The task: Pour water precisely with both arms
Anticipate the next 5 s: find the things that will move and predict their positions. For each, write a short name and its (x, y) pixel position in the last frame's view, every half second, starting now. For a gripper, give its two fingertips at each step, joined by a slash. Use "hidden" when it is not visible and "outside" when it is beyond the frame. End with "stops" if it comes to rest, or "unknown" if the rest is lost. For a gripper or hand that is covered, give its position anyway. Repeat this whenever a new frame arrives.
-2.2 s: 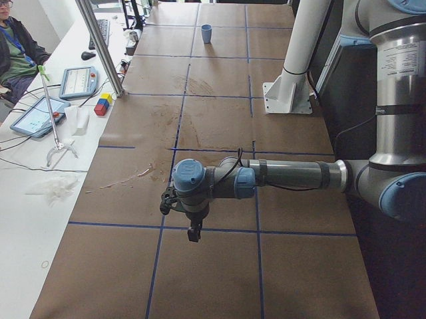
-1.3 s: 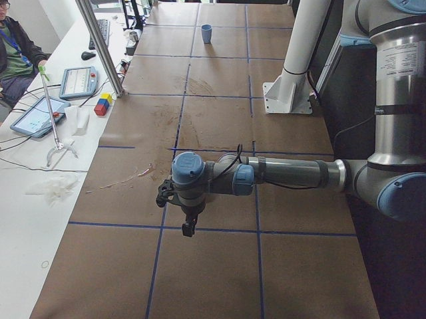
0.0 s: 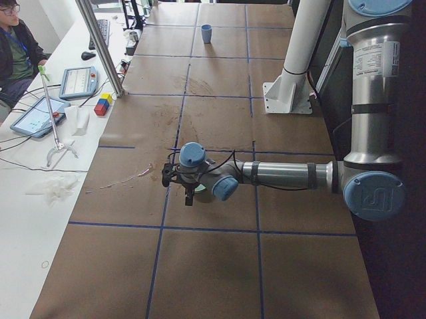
light green bowl: (196, 184) (196, 184) (196, 184) hidden hidden hidden hidden (193, 94) (195, 94) (197, 93) (199, 92)
robot's left gripper: (189, 202)/(191, 182) (198, 199)/(197, 182) (198, 199)/(197, 184) (197, 192)/(196, 189) (197, 182)/(197, 182) (189, 152)/(189, 152) (190, 118)/(190, 117) (198, 99)/(198, 98) (201, 97)/(201, 96) (201, 100)/(201, 100) (201, 102)/(200, 97)

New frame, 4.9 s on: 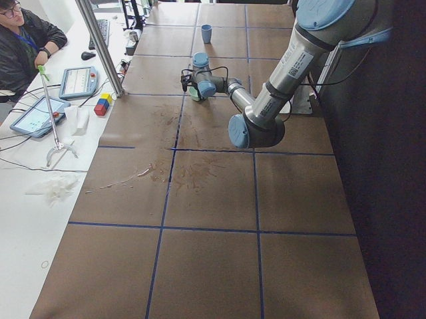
robot's left gripper: (201, 101)/(200, 98) (199, 103)/(197, 92) (200, 112)/(200, 100) (198, 133)/(201, 119) (199, 131)/(201, 117) (201, 130)/(202, 116) stops
robot's right gripper: (221, 4)/outside (220, 4)/outside (217, 3)/outside (214, 3)/outside (213, 8)/(213, 3) (216, 20)/(216, 14) (218, 31)/(219, 24) (216, 36)/(218, 28) (213, 35)/(216, 27) (211, 38)/(213, 31) (209, 40)/(212, 32)

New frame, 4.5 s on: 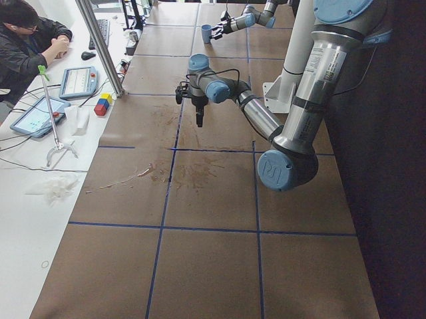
robot's right gripper: (211, 38)/(213, 31) (209, 40)/(211, 33) (208, 41)/(211, 33) (208, 39)/(211, 31) (207, 38)/(210, 30) (206, 36)/(209, 28) (205, 37)/(208, 29) (203, 37)/(207, 30) (203, 36)/(206, 29) stops

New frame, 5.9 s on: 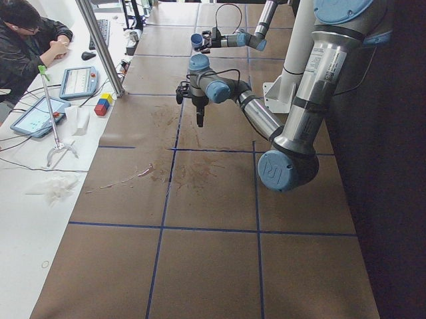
robot's right gripper: (196, 49)/(196, 39) (195, 59)/(195, 47) (196, 67)/(195, 54) (197, 72)/(196, 59) (198, 74)/(197, 61) (198, 74)/(197, 61) (198, 74)/(196, 61) (198, 74)/(196, 61) (198, 73)/(196, 61) (196, 73)/(196, 59) (196, 67)/(196, 54)

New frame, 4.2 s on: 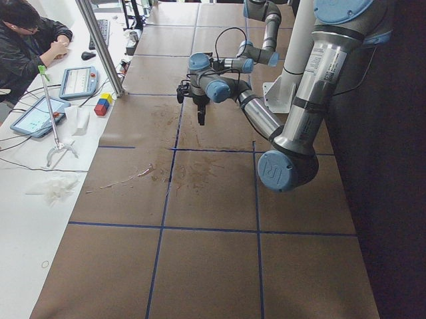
blue cup: hidden hidden (198, 49) (200, 43) (204, 34) (204, 32) stops
robot's right gripper: (197, 73)/(196, 60) (196, 71)/(195, 58) (197, 62)/(197, 50) (199, 51)/(200, 42) (203, 38)/(204, 31) (203, 36)/(204, 29) stops

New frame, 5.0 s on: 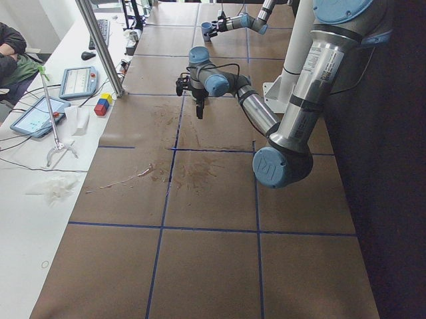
robot's left gripper: (201, 119)/(202, 105) (201, 119)/(202, 105) (201, 119)/(202, 105) (201, 119)/(202, 105) (201, 119)/(202, 105) (201, 119)/(202, 105) (201, 119)/(202, 105) (201, 117)/(203, 103) (205, 111)/(205, 98) (203, 104)/(202, 92) (199, 101)/(198, 90)
robot's right gripper: (205, 35)/(206, 27) (205, 32)/(207, 24) (206, 29)/(208, 22) (206, 29)/(207, 22) (205, 27)/(207, 20) (205, 26)/(206, 18) (199, 20)/(200, 12) (195, 14)/(195, 7) (199, 3)/outside outside outside

